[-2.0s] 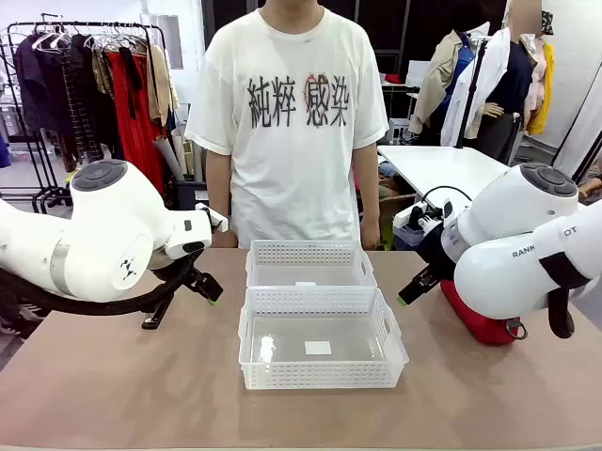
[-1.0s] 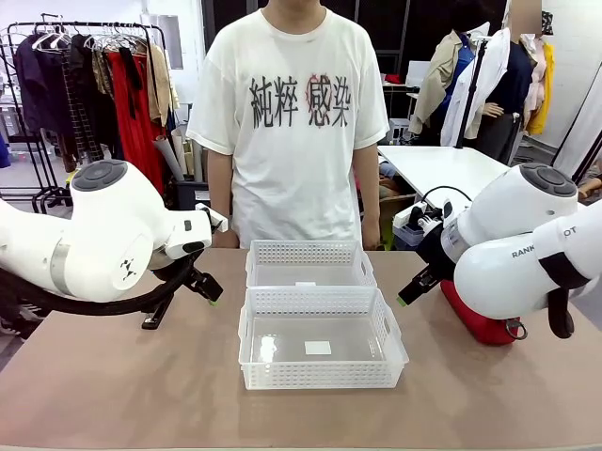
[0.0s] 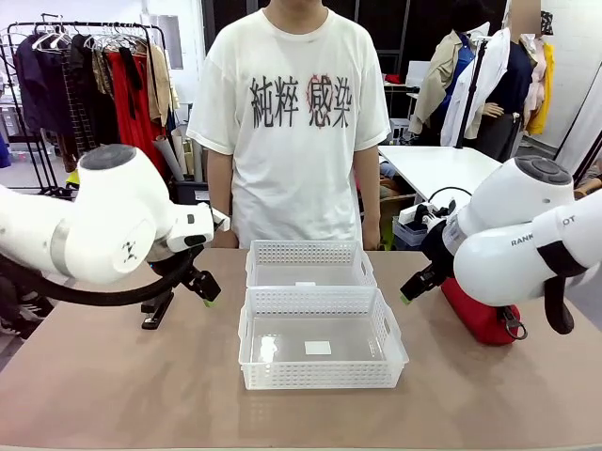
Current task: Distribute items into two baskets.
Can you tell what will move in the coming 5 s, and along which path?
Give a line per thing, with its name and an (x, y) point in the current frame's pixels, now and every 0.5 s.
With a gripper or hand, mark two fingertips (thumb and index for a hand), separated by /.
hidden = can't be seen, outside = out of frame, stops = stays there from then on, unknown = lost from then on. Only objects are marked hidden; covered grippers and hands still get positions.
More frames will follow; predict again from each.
robot's left gripper: (211, 305)/(179, 285) (212, 286)/(179, 271) (239, 251)/(204, 254) (250, 229)/(219, 245) (251, 232)/(219, 247) (266, 185)/(246, 225) (254, 120)/(253, 174) (240, 127)/(241, 181) (239, 129)/(241, 182) (238, 128)/(240, 181) (236, 110)/(238, 166)
robot's right gripper: (436, 284)/(406, 300) (435, 282)/(399, 287) (421, 281)/(382, 268) (396, 264)/(363, 236) (397, 267)/(363, 239) (377, 248)/(352, 207) (357, 187)/(349, 141) (366, 162)/(364, 110) (366, 171)/(363, 120) (367, 171)/(365, 120) (387, 163)/(387, 113)

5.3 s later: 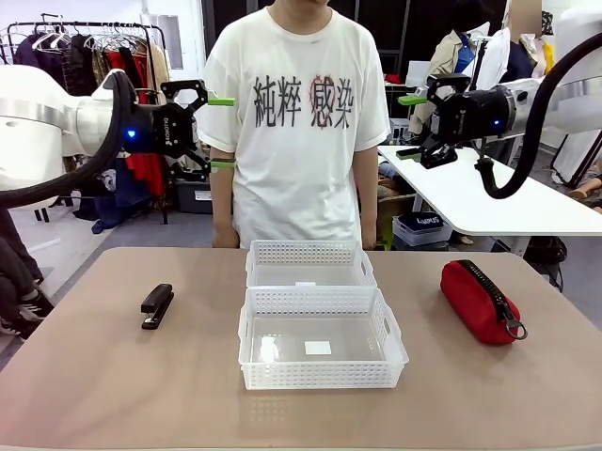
hand on the right: (362, 249)/(367, 257) (380, 241)/(393, 255) (397, 234)/(419, 252) (415, 226)/(445, 250) (417, 227)/(448, 251) (417, 227)/(449, 251) (415, 227)/(447, 252) stops
robot's right gripper: (400, 155)/(402, 104) (407, 153)/(410, 102) (406, 154)/(409, 104) (406, 154)/(409, 104) (406, 154)/(409, 104) (406, 154)/(409, 104) (406, 154)/(409, 104) (431, 187)/(414, 154) (482, 197)/(450, 192) (494, 225)/(460, 224) (493, 226)/(459, 225)

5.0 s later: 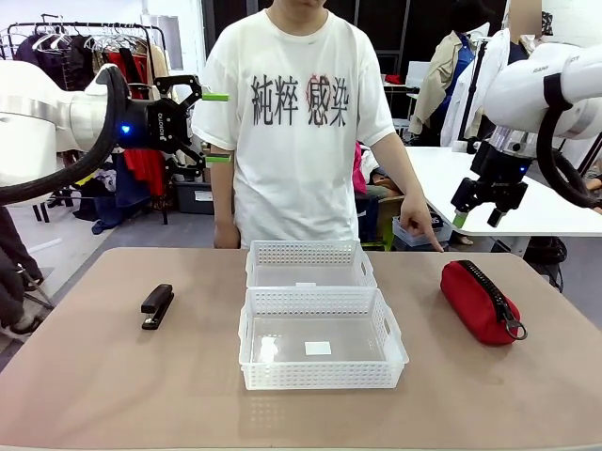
red zippered pouch: (481, 303) (481, 303) (481, 303) (481, 302) (481, 300) (482, 299) (477, 263) (472, 223) (469, 177) (471, 166) (473, 155)
hand on the right: (411, 227)/(442, 252) (409, 227)/(440, 252) (407, 227)/(438, 252) (407, 227)/(438, 251) (407, 227)/(437, 251) (406, 226)/(436, 251) (407, 226)/(437, 249) (405, 225)/(432, 243) (388, 221)/(401, 229) (374, 215)/(385, 231) (360, 210)/(369, 233)
robot's right gripper: (493, 226)/(459, 225) (500, 249)/(466, 249) (504, 274)/(468, 276) (497, 285)/(463, 287) (490, 288)/(475, 289) (486, 285)/(482, 285) (484, 264)/(479, 264) (478, 207)/(473, 207) (475, 153)/(470, 153) (482, 127)/(476, 126) (480, 131)/(475, 130)

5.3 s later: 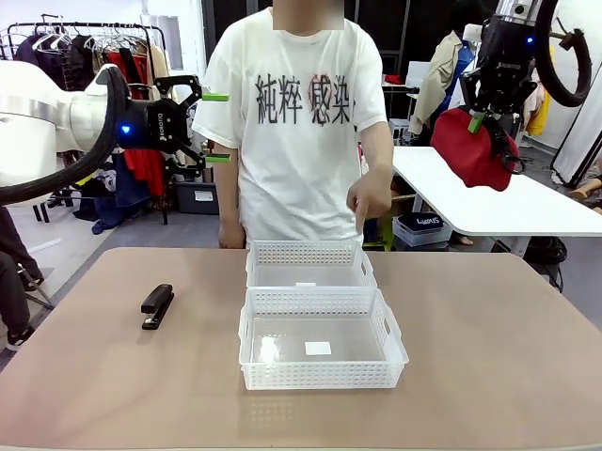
red zippered pouch: (474, 148) (474, 148) (474, 148) (457, 146) (435, 144) (410, 156) (386, 174) (374, 191) stops
hand on the left: (244, 248)/(236, 256) (240, 249)/(233, 256) (238, 249)/(231, 256) (241, 249)/(234, 256) (246, 248)/(239, 256) (260, 233)/(254, 242) (287, 189)/(280, 188) (321, 100)/(307, 47) (306, 115)/(293, 62) (310, 114)/(296, 61) (313, 110)/(295, 56)
hand on the right: (351, 207)/(359, 234) (342, 213)/(353, 243) (338, 216)/(352, 249) (340, 219)/(353, 252) (342, 222)/(354, 255) (345, 221)/(355, 254) (348, 220)/(357, 252) outside (360, 226)/(363, 236) outside outside
robot's right gripper: (480, 131)/(475, 130) (480, 131)/(475, 130) (480, 131)/(475, 130) (471, 128)/(466, 128) (439, 126)/(436, 128) (418, 134)/(416, 136) (390, 160)/(390, 162) (379, 178)/(380, 181) stops

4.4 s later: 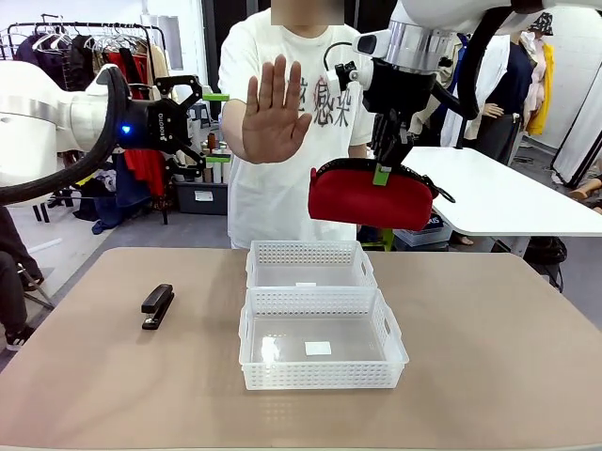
red zippered pouch: (372, 194) (372, 194) (372, 194) (372, 194) (372, 194) (371, 194) (365, 200) (338, 232) (327, 282) (329, 309) (316, 322)
hand on the left: (309, 115)/(296, 62) (314, 114)/(297, 58) (310, 94)/(288, 45) (282, 218)/(277, 238) (283, 235)/(279, 275) (283, 234)/(279, 275) (282, 237)/(278, 278) (282, 242)/(278, 282) stops
robot's right gripper: (377, 179)/(378, 182) (377, 179)/(378, 182) (377, 179)/(378, 182) (377, 179)/(378, 182) (377, 179)/(378, 182) (377, 179)/(378, 182) (374, 182)/(375, 185) (340, 218)/(342, 221) (333, 271)/(335, 274) (335, 296)/(337, 300) (318, 305)/(320, 309)

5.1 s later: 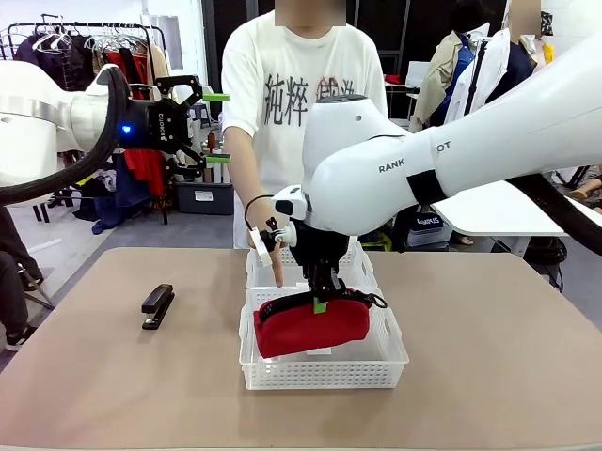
red zippered pouch: (312, 323) (311, 324) (310, 329) (309, 333) stops
hand on the left: (283, 246)/(279, 286) (281, 246)/(277, 286) (281, 247)/(276, 287) (280, 247)/(275, 288) (279, 248)/(274, 288) (279, 248)/(275, 290) (279, 248)/(275, 290) (279, 237)/(277, 273) (279, 227)/(280, 256) (278, 216)/(283, 239) (242, 244)/(236, 248)
robot's right gripper: (316, 307)/(318, 310) (315, 308)/(317, 312) (313, 313)/(315, 317) (311, 320)/(314, 325) (307, 306)/(317, 327) (308, 287)/(322, 317) (308, 282)/(321, 313) (309, 284)/(322, 314) (345, 258)/(341, 273) (386, 205)/(366, 190) (419, 179)/(405, 148)

